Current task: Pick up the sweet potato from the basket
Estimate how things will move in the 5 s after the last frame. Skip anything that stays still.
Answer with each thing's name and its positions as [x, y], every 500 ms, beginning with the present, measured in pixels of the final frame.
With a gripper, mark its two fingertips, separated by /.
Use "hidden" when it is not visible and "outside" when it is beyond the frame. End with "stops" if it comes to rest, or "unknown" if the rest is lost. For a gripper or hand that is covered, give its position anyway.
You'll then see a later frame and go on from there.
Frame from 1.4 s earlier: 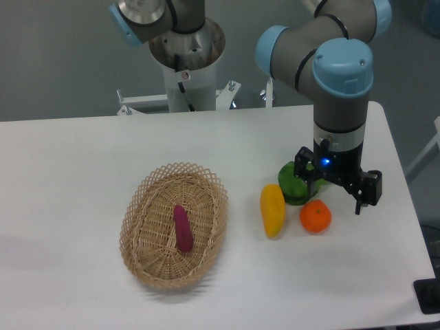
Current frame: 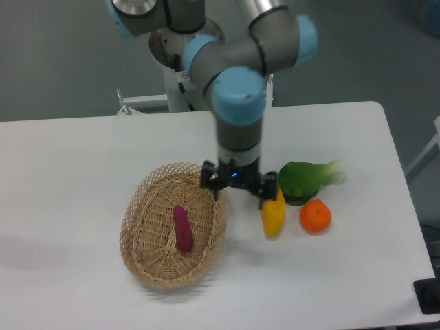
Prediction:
purple sweet potato: [183, 229] [183, 229] [183, 229] [183, 229] [183, 229] [183, 229] [187, 231] [189, 231] [209, 234] [249, 231] [298, 219]
gripper: [260, 203]/[219, 196] [201, 232]/[163, 225] [193, 233]/[157, 227] [198, 231]/[164, 226] [199, 232]/[164, 226] [202, 232]/[168, 227] [198, 234]/[179, 231] [197, 234]/[181, 231] [212, 234]/[195, 230] [260, 234]/[241, 230] [312, 223]/[292, 217]

